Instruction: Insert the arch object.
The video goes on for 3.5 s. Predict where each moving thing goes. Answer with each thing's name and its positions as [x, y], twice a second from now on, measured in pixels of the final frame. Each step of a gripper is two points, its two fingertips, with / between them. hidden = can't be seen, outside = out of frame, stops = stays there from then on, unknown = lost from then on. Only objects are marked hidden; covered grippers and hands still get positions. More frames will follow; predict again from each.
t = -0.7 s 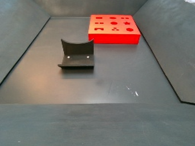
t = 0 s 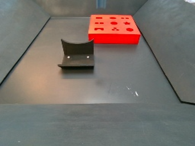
blue arch peg: [101, 1] [99, 9] [98, 15] [100, 17] [100, 17] [99, 20] [100, 23] [101, 27]
robot gripper: outside outside [93, 12]/[104, 12] [94, 14]/[105, 14] [94, 14]/[105, 14] [94, 17]/[105, 17] [94, 20]/[105, 20] [95, 24]/[106, 24]

